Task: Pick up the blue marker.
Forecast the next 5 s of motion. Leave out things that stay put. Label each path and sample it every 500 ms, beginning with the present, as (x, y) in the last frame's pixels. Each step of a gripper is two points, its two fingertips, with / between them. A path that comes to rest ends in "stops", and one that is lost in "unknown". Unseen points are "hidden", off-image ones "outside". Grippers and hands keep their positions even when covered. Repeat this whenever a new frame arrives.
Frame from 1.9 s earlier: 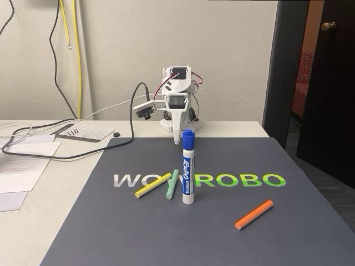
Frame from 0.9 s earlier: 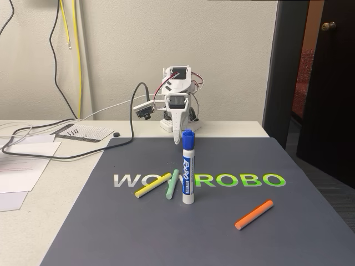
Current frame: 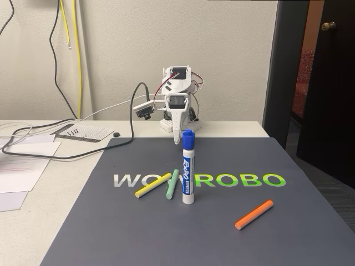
gripper: (176, 144)/(176, 144) (174, 132)/(174, 131) (178, 104)/(178, 104) (176, 129)/(177, 129) (173, 161)/(182, 159) (172, 169)/(193, 166) (174, 173)/(200, 170) (174, 180)/(202, 177) (173, 183)/(199, 180) (175, 184)/(199, 181) (181, 183)/(201, 181)

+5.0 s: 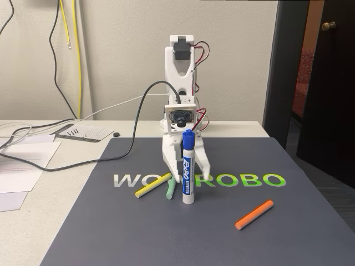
blue marker: (189, 167) (186, 167) (184, 165) (184, 166) (187, 165) (195, 166) (202, 176) (207, 179) (214, 181) (215, 178) (197, 158)
gripper: (181, 183)/(201, 181) (181, 183)/(191, 181) (181, 180)/(189, 179) (181, 176)/(189, 174) (186, 175)/(188, 175) (194, 179)/(196, 179) (205, 190)/(206, 190) (211, 201)/(212, 200) (225, 207)/(225, 207) (226, 205)/(226, 205) (192, 174)/(197, 173)

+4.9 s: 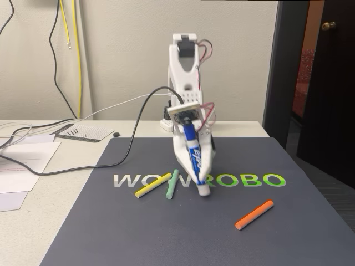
blue marker: (196, 158) (198, 156) (193, 171) (192, 175) stops
gripper: (200, 182)/(200, 182) (182, 150)/(194, 147) (180, 143)/(200, 137) (185, 145)/(212, 147) (177, 155)/(204, 156) (188, 160)/(214, 159) (192, 171)/(216, 169) (180, 176)/(201, 174) (183, 179)/(204, 177) (188, 181)/(202, 179) (191, 182)/(200, 181)

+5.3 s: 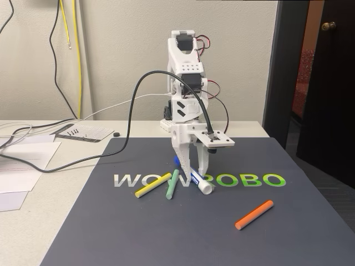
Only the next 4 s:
blue marker: (193, 175) (195, 174) (201, 160) (214, 121) (215, 76) (188, 69) (177, 71) (185, 80) (186, 80)
gripper: (191, 182)/(197, 181) (191, 182)/(196, 182) (198, 169)/(204, 168) (216, 129)/(222, 128) (206, 76)/(208, 72) (165, 60)/(164, 55) (170, 83)/(170, 78) (180, 88)/(181, 83) (180, 88)/(181, 83)

